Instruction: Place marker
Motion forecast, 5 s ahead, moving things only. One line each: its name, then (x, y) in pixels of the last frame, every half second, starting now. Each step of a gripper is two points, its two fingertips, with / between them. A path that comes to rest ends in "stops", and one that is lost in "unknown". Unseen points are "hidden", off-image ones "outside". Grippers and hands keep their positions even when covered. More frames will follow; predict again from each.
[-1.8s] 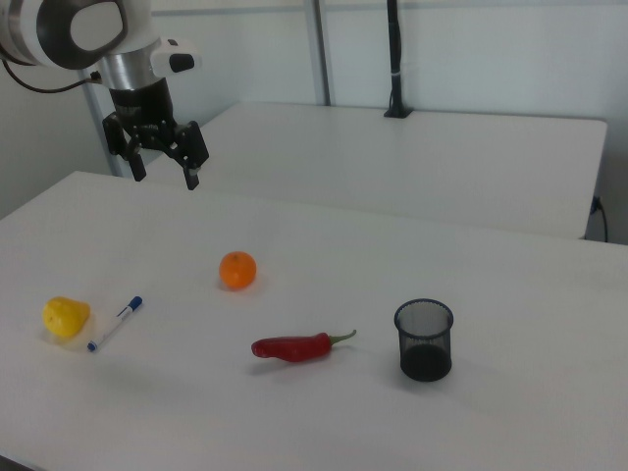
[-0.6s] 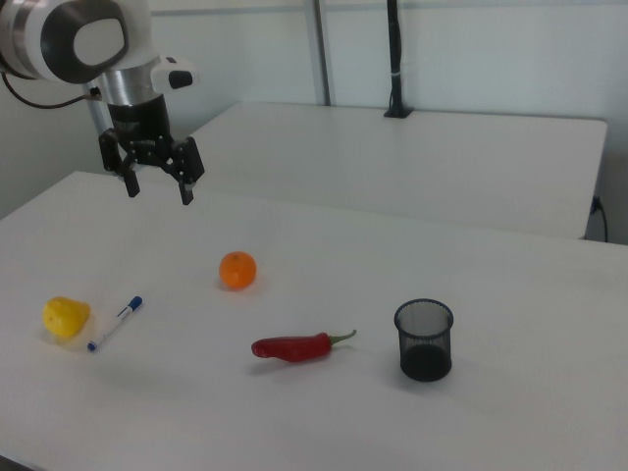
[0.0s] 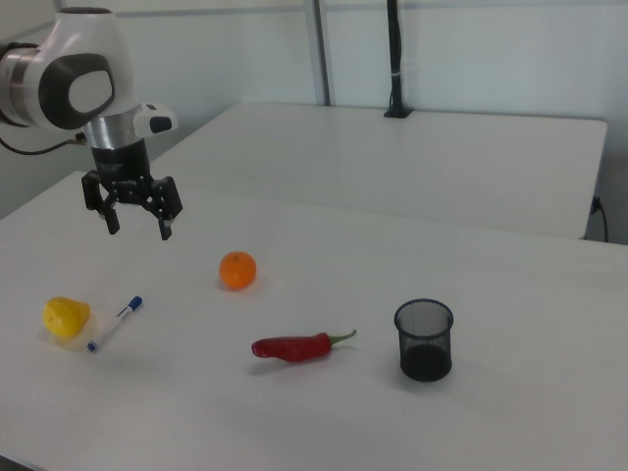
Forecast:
blue and white marker: (115, 324) (115, 324) (115, 324) (115, 324) (115, 324) (115, 323) (120, 315) (125, 304) (144, 259) (162, 213) (206, 207)
gripper: (166, 236)/(118, 231) (145, 265)/(105, 259) (141, 294)/(105, 289) (129, 305)/(100, 301) (129, 314)/(108, 311) (129, 323)/(110, 321) (120, 323)/(114, 322) (130, 307)/(124, 306) (146, 258)/(140, 256) (169, 214)/(162, 212) (212, 208)/(205, 206)

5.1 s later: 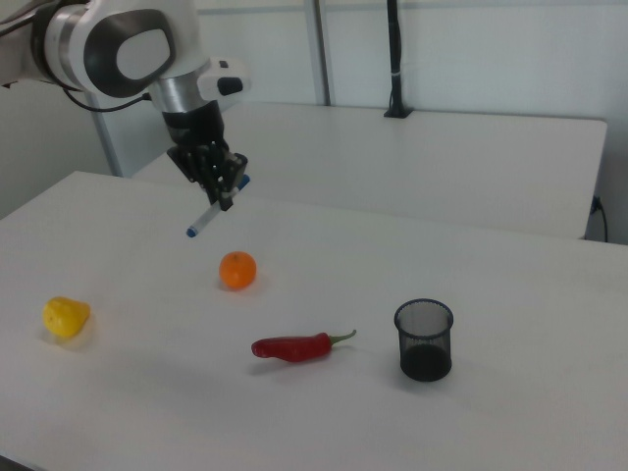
blue and white marker: (219, 206) (287, 211) (354, 217) (391, 231) (410, 251) (429, 270) (432, 289) (431, 307) (429, 325) stops
gripper: (226, 207)/(218, 205) (284, 190)/(276, 188) (358, 201)/(351, 199) (413, 231)/(405, 228) (436, 258)/(428, 256) (438, 271)/(430, 268) (441, 295)/(434, 292) (439, 303)/(431, 300) (444, 304)/(426, 297) (451, 302)/(410, 287) (428, 286)/(386, 268)

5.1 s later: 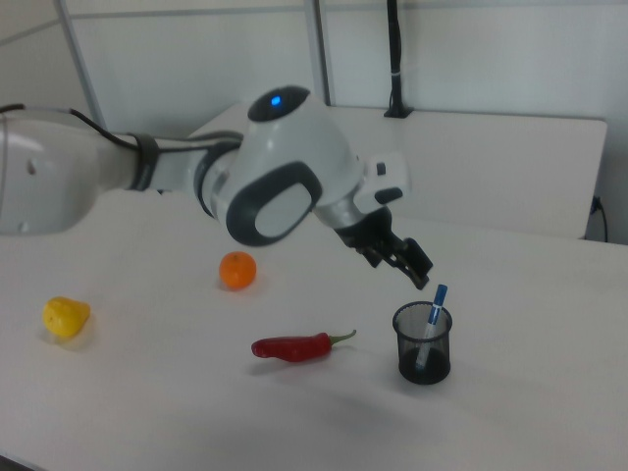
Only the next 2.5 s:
gripper: (422, 282)/(380, 263) (351, 233)/(312, 207) (258, 190)/(225, 164) (211, 177)/(175, 159) (207, 184)/(165, 171) (213, 190)/(165, 183)

